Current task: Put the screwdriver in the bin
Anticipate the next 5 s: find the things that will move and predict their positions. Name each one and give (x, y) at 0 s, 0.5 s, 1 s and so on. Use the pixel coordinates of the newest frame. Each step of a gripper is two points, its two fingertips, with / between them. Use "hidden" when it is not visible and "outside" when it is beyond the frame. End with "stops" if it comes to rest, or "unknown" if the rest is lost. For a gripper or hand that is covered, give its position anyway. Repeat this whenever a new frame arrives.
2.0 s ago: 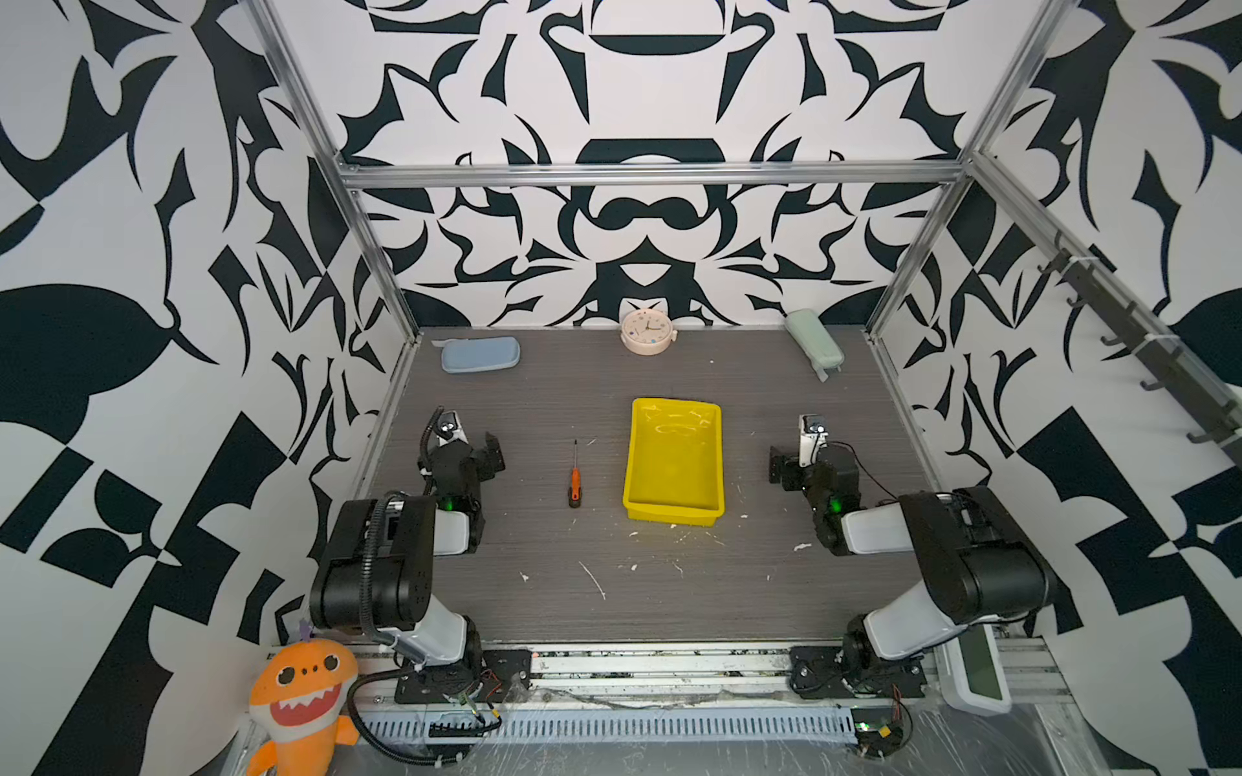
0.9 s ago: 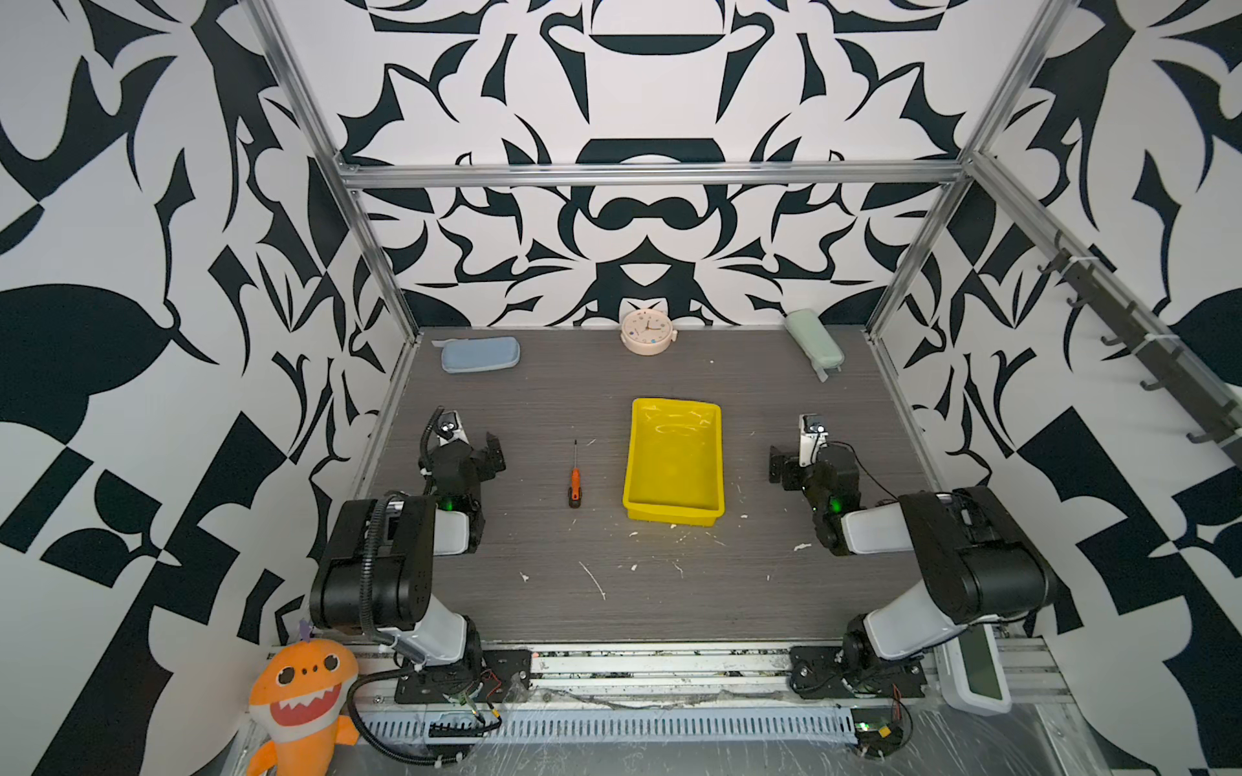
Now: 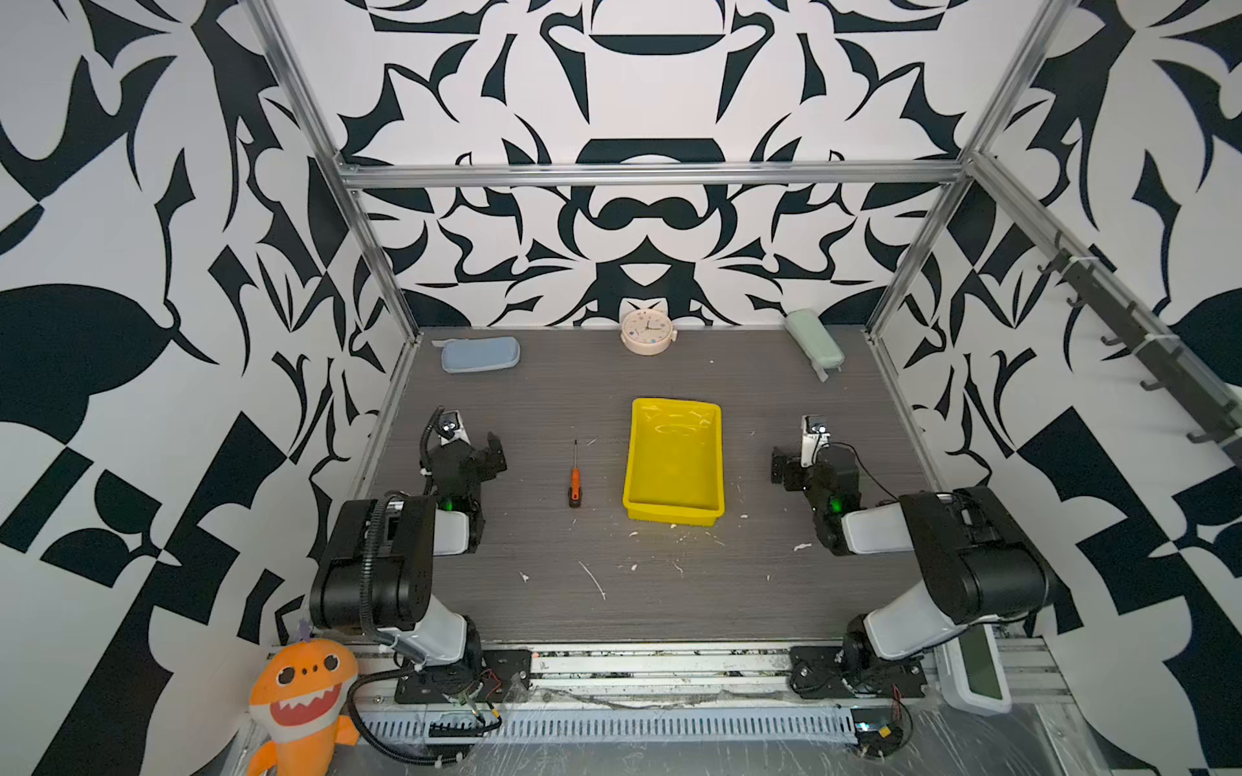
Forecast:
robot's left gripper: (441, 446)/(489, 435) (428, 415)/(477, 397) (428, 443)/(474, 417) (413, 471)/(453, 429) (475, 481)/(499, 447) (540, 456)/(563, 442) (558, 484)/(581, 477) (567, 482)/(586, 478) (572, 480)/(582, 478) (561, 488)/(570, 486) (576, 473)/(585, 471)
robot's right gripper: (775, 449)/(823, 447) (776, 447)/(827, 445) (783, 396)/(838, 405) (744, 453)/(795, 464) (756, 439)/(807, 455) (751, 441)/(800, 453) stops

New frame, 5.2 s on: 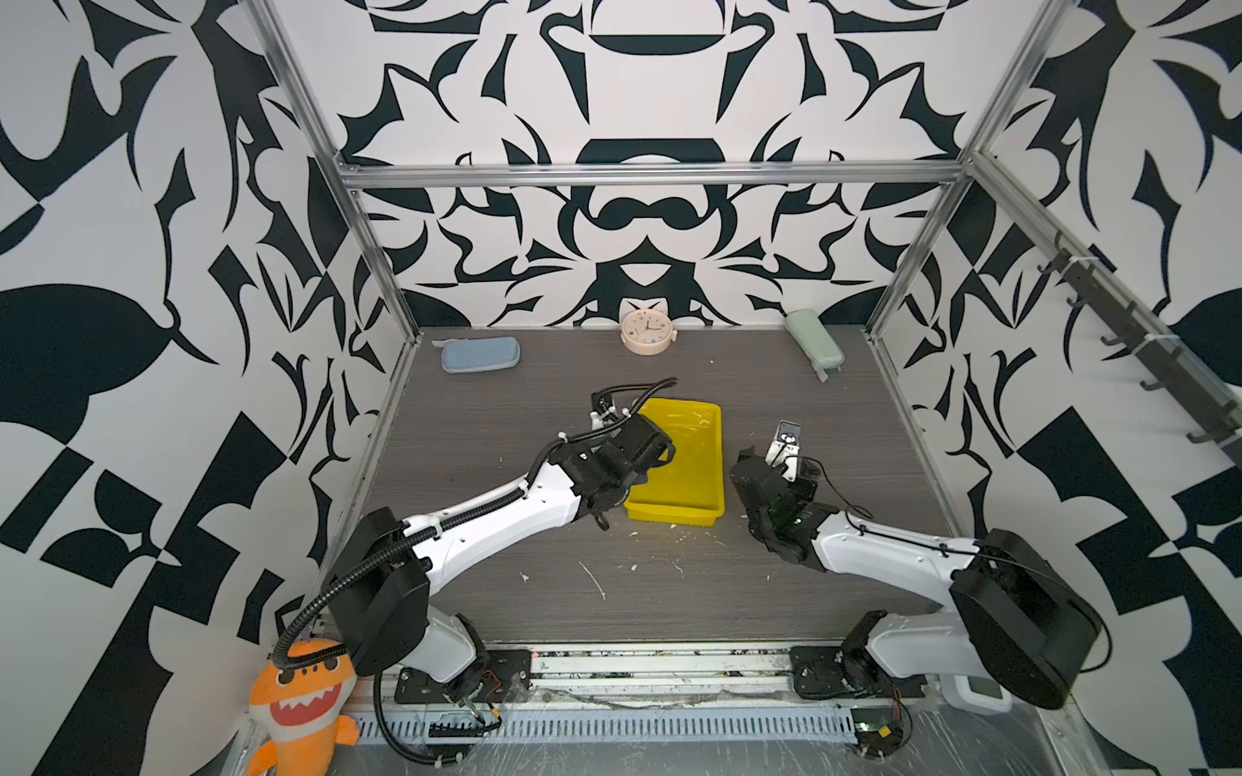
orange-handled screwdriver: hidden hidden hidden hidden (671, 475) (671, 475) (667, 473) (660, 472) (648, 475) stops
robot's left gripper: (610, 453)/(620, 452) (670, 452)/(679, 451) (672, 457)/(681, 457) (650, 464)/(685, 463) (575, 446)/(627, 439) (474, 523)/(525, 503) (488, 517)/(538, 500) (488, 510)/(539, 491) (484, 515)/(534, 495) stops
robot's right gripper: (755, 448)/(802, 460) (763, 447)/(810, 462) (764, 448)/(812, 464) (767, 449)/(817, 466) (737, 447)/(789, 455) (708, 453)/(755, 451) (676, 469)/(721, 458) (654, 441)/(698, 429) (752, 395)/(801, 392) (774, 445)/(821, 439) (794, 445)/(840, 448)

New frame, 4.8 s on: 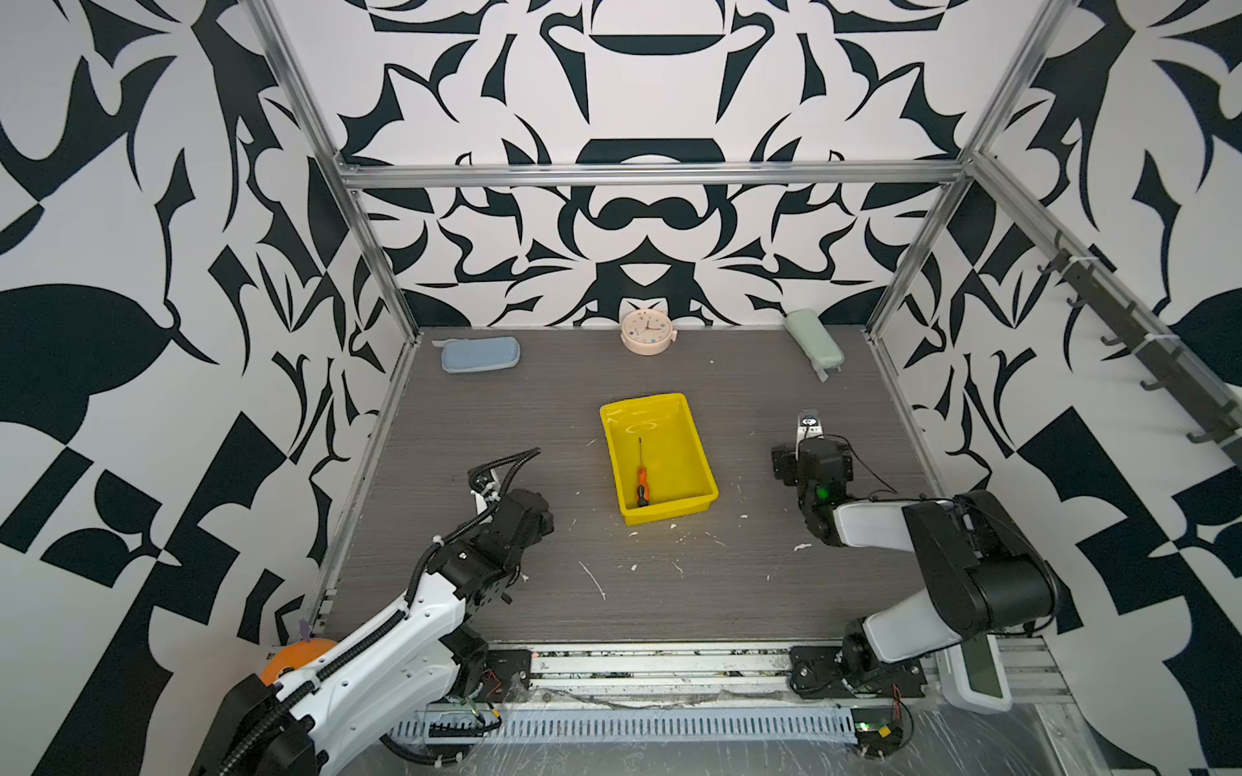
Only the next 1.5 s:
robot's left gripper: (485, 520)/(535, 501) (480, 507)/(531, 488) (448, 461)/(503, 449) (444, 458)/(494, 449)

